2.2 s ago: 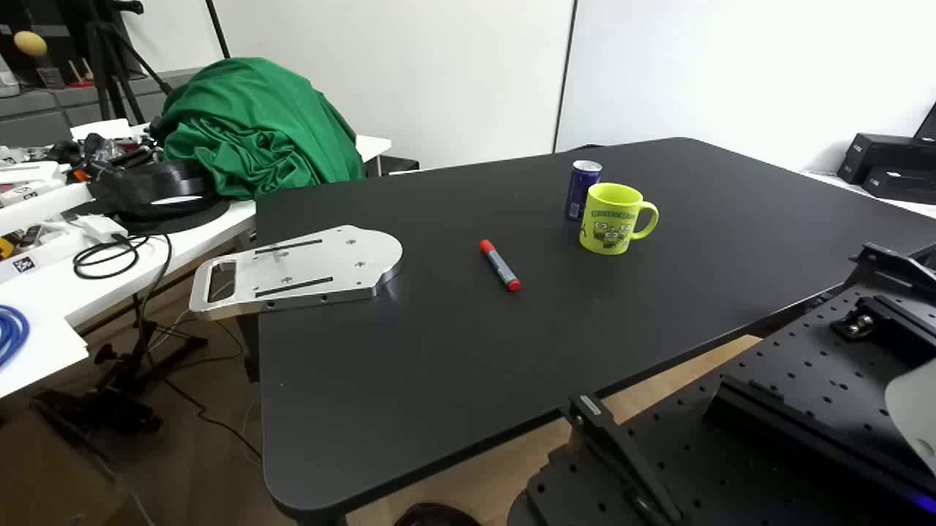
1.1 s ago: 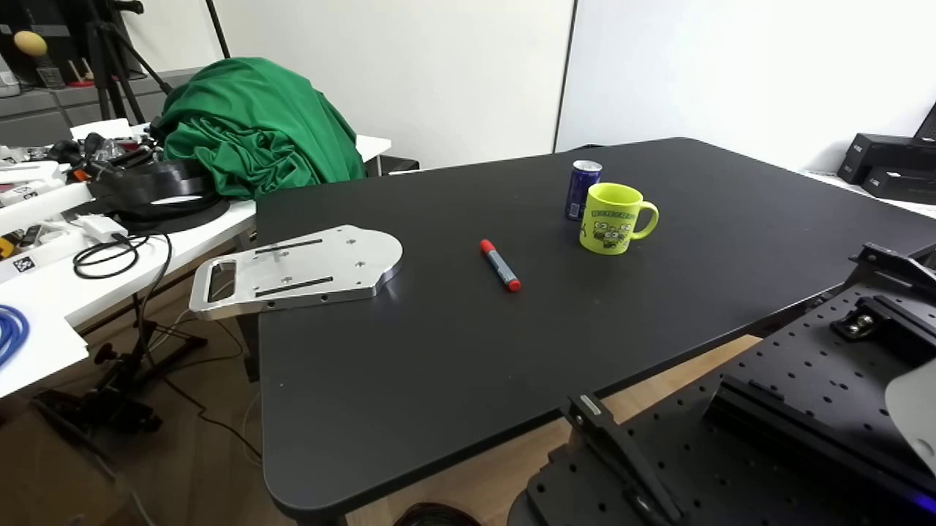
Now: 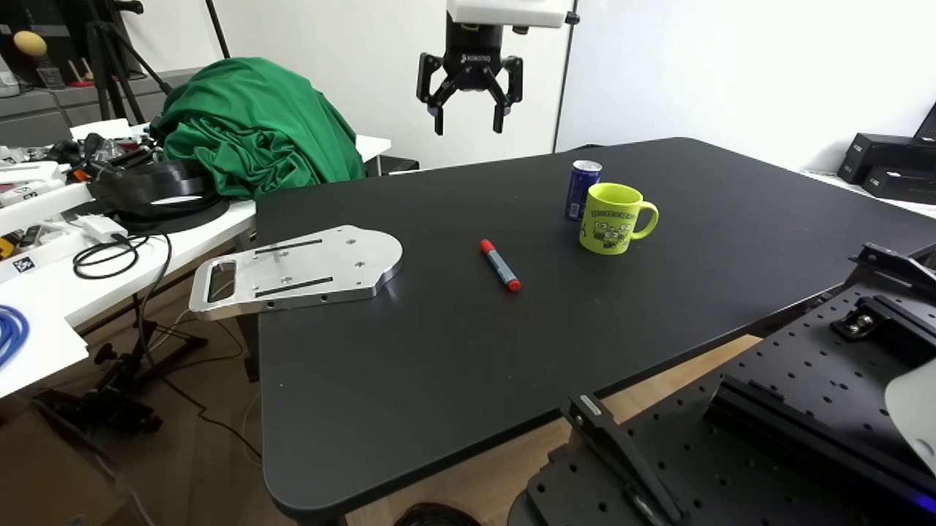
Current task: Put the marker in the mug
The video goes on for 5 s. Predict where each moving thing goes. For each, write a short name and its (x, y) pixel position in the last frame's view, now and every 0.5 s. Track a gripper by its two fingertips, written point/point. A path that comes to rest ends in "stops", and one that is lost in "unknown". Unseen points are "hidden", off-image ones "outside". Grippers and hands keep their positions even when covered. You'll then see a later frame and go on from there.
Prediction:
gray marker with red cap: (500, 264) (500, 264) (500, 264) (500, 264) (500, 264) (500, 264) (500, 265) (500, 266) (500, 266) (500, 266) (497, 238)
gripper: (494, 131)/(441, 133) (492, 149)/(439, 153) (492, 152)/(440, 155) (506, 180)/(457, 183) (511, 218)/(462, 223) (517, 241)/(473, 246) (503, 244)/(482, 245) (503, 230)/(483, 230) (501, 235)/(482, 235) (502, 249)/(477, 250) (497, 246)/(485, 247)

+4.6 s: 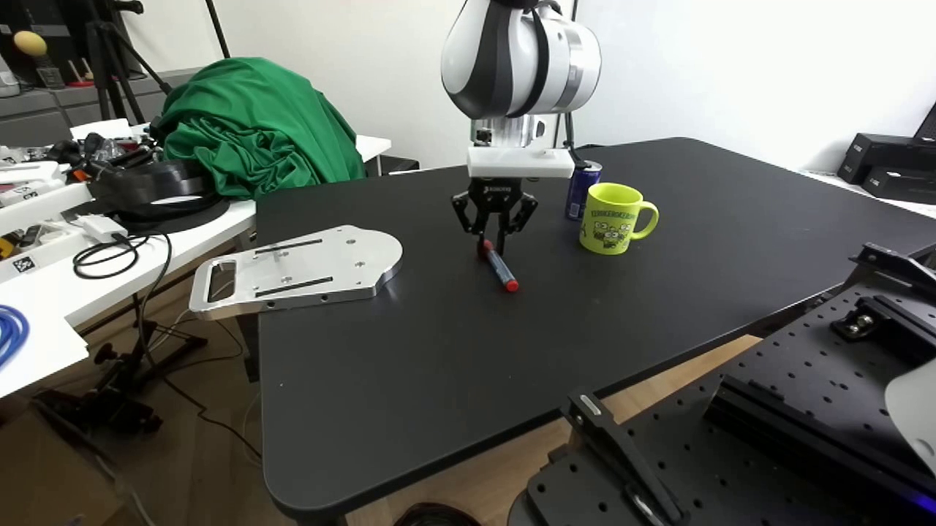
gray marker with red cap: (500, 266) (496, 231) (497, 197) (524, 173) (551, 149) (575, 127) (591, 117) (596, 126) (594, 128) (586, 127) (586, 141)
gripper: (499, 250)/(480, 251) (497, 241)/(485, 241) (491, 181)/(479, 181) (503, 142)/(491, 143) (540, 130)/(529, 132) (579, 105)/(567, 107) (589, 103)/(578, 104) (589, 110)/(578, 111) (588, 109)/(577, 110) (579, 96)/(569, 96) (581, 116)/(570, 116)

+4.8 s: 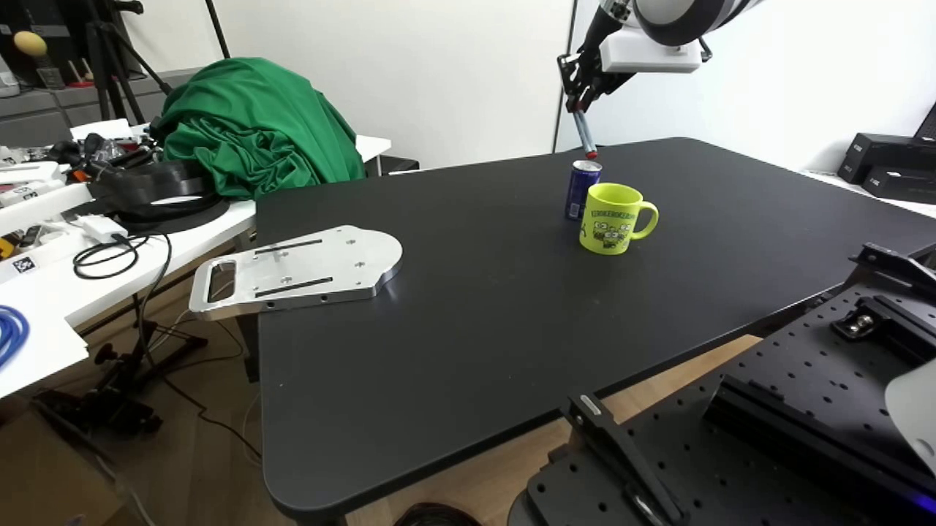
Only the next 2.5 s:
gray marker with red cap: (584, 131) (590, 154) (597, 175) (604, 184) (606, 192) (607, 197)
gripper: (580, 107)/(569, 107) (581, 133)/(571, 133) (592, 151)/(581, 151) (598, 163)/(586, 164) (605, 164)/(577, 167) (612, 142)/(565, 145)

